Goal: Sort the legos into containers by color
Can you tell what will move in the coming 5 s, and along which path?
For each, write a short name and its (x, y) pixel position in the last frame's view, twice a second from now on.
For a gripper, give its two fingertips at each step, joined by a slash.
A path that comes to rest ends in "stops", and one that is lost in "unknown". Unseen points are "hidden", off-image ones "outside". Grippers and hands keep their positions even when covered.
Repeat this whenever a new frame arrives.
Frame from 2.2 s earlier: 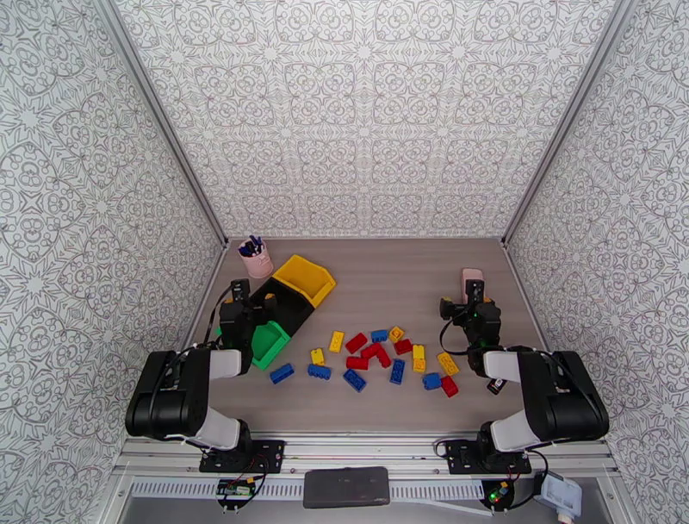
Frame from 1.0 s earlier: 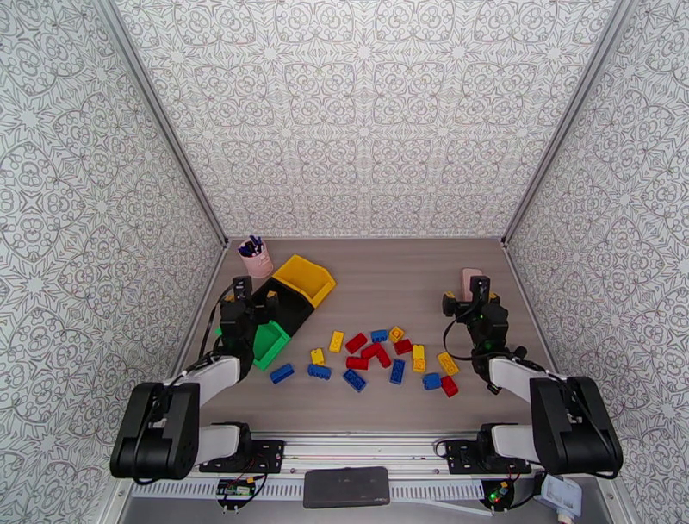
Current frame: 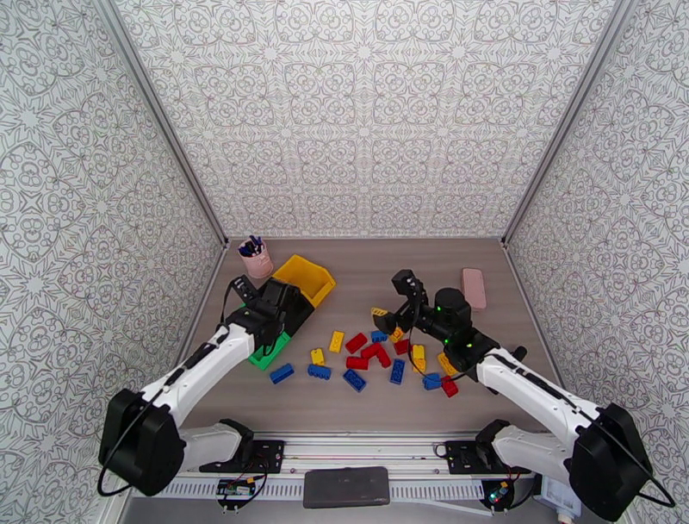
green bin: (256, 337) (256, 337) (256, 337) (260, 333) (283, 312) (317, 289) (337, 283) stops
black bin: (280, 307) (280, 307) (280, 307) (287, 305) (317, 295) (352, 282) (373, 280) stops
yellow bin: (305, 280) (305, 280) (305, 280) (313, 281) (349, 279) (387, 277) (408, 279) stops
left gripper: (256, 316)/(295, 294) (263, 314)/(291, 306) (271, 314)/(282, 313) (279, 311)/(286, 311) (306, 299)/(312, 300) (335, 284)/(340, 287) (350, 280)/(361, 281) (331, 281)/(357, 282) (327, 307)/(357, 321) (340, 329)/(365, 355) (347, 335)/(369, 364)
right gripper: (371, 311)/(409, 289) (360, 324)/(394, 303) (360, 328)/(392, 305) (359, 327)/(392, 305) (360, 324)/(393, 303) (367, 320)/(402, 301) (378, 314)/(415, 299) (389, 312)/(426, 304) (392, 323)/(423, 320) (389, 333)/(413, 328) (388, 337)/(405, 330)

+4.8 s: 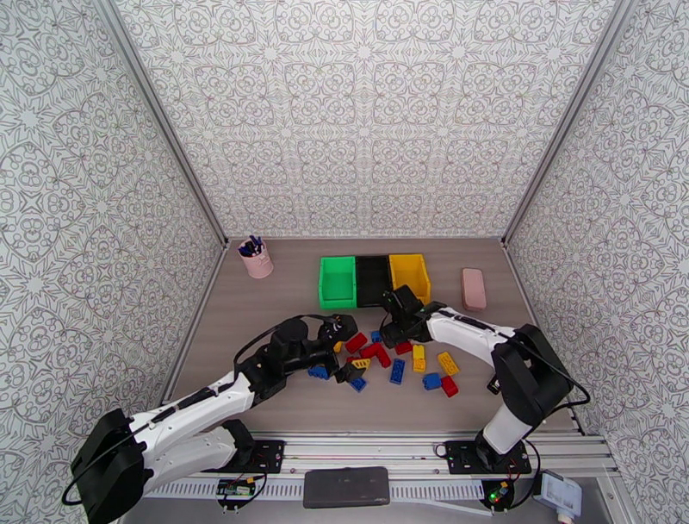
left gripper: (347, 334)/(369, 363) (347, 335)/(369, 364) (331, 333)/(358, 361) (321, 334)/(351, 359) (321, 333)/(351, 357) (286, 341)/(320, 352) (271, 354)/(302, 353) (273, 364)/(295, 366) (277, 367)/(288, 375) (281, 359)/(290, 367) (312, 305)/(320, 312)
right gripper: (388, 336)/(407, 330) (389, 337)/(403, 331) (381, 319)/(395, 313) (367, 290)/(380, 285) (364, 289)/(388, 279) (361, 294)/(385, 277) (358, 303)/(383, 281) (357, 309)/(381, 284) (356, 309)/(381, 285) (359, 310)/(384, 286) (363, 310)/(389, 286)

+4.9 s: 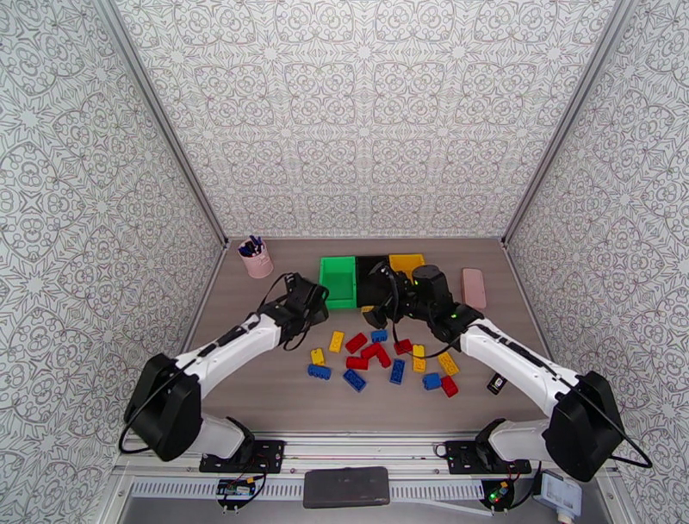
small red lego brick: (403, 346) (403, 346) (403, 346) (403, 346) (403, 346) (403, 346) (403, 346) (403, 343) hidden hidden (406, 280)
left gripper: (307, 312)/(314, 319) (333, 276)/(341, 285) (331, 271)/(355, 274) (324, 279)/(356, 287) (329, 298)/(359, 315) (339, 324)/(361, 354) (339, 327)/(362, 356) (339, 327)/(362, 356) (339, 322)/(363, 351) (340, 319)/(365, 348) (348, 328)/(367, 359)
right gripper: (363, 309)/(389, 286) (364, 310)/(391, 287) (371, 306)/(401, 288) (389, 304)/(422, 296) (399, 315)/(431, 312) (394, 342)/(420, 335) (393, 348)/(413, 342) (394, 345)/(411, 340) (397, 308)/(414, 304) (401, 277)/(418, 275) (410, 288)/(436, 287)

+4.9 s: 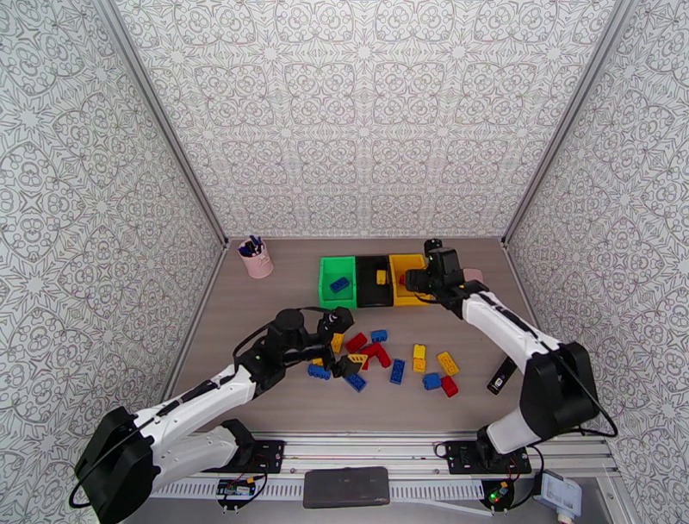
small yellow lego brick: (419, 351) (419, 351) hidden hidden hidden hidden (368, 285) (370, 280) stops
left gripper: (347, 328)/(367, 358) (355, 331)/(367, 365) (357, 331)/(368, 366) (358, 331)/(368, 368) (348, 330)/(364, 366) (333, 322)/(357, 349) (324, 318)/(353, 340) (308, 332)/(342, 334) (308, 349)/(336, 346) (309, 355)/(330, 352) (310, 356)/(326, 354)
right gripper: (409, 280)/(436, 279) (412, 335)/(437, 337) (412, 342)/(432, 344) (411, 349)/(427, 351) (396, 315)/(411, 316) (374, 283)/(388, 284) (364, 274)/(385, 274) (367, 279)/(395, 266) (369, 301)/(394, 281) stops

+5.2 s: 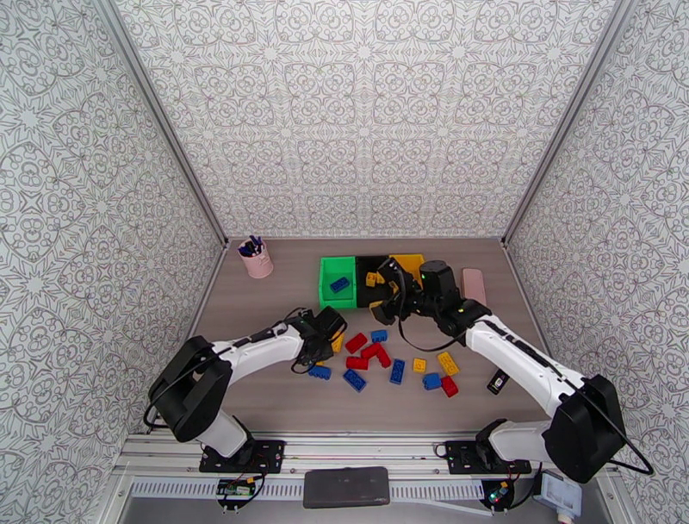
small yellow lego brick: (318, 356) hidden hidden hidden (382, 290) (382, 290) (382, 290) (382, 290) (382, 290) hidden (382, 290)
left gripper: (310, 356)/(325, 354) (333, 304)/(347, 304) (338, 288)/(360, 289) (343, 273)/(374, 273) (349, 275)/(379, 283) (357, 303)/(374, 328) (363, 326)/(369, 363) (363, 325)/(368, 363) (361, 327)/(367, 364) (347, 322)/(359, 358) (327, 318)/(346, 348)
right gripper: (369, 305)/(394, 286) (380, 306)/(410, 289) (388, 304)/(421, 290) (396, 301)/(432, 291) (404, 313)/(440, 306) (411, 346)/(444, 341) (418, 374)/(447, 370) (420, 382)/(442, 377) (422, 381)/(440, 377) (388, 320)/(405, 317) (348, 275)/(364, 272)

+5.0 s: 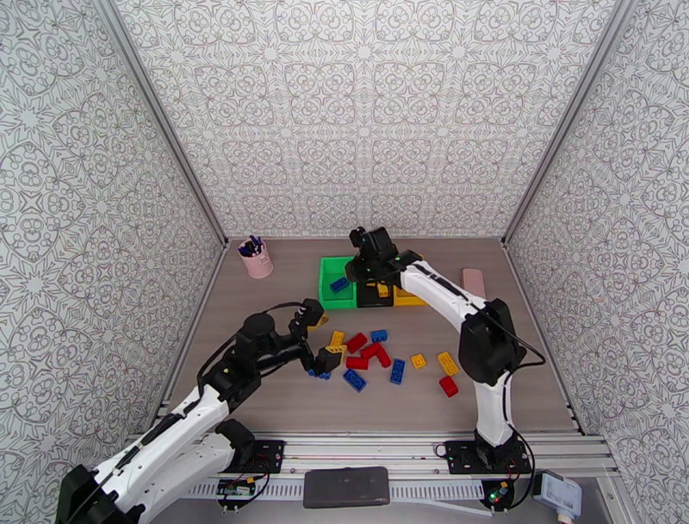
left gripper: (327, 318)/(346, 348) (320, 317)/(341, 341) (330, 322)/(348, 352) (347, 331)/(356, 368) (356, 336)/(360, 375) (358, 337)/(361, 376) (358, 337)/(361, 376) (357, 333)/(362, 371) (356, 326)/(364, 364) (345, 323)/(361, 354) (329, 323)/(354, 342)
right gripper: (348, 275)/(364, 272) (341, 273)/(363, 269) (365, 292)/(391, 288) (400, 337)/(428, 336) (415, 371)/(444, 370) (420, 381)/(449, 380) (424, 386)/(451, 383) (423, 363)/(445, 360) (420, 331)/(437, 329) (414, 305)/(432, 304) (406, 284)/(430, 284)

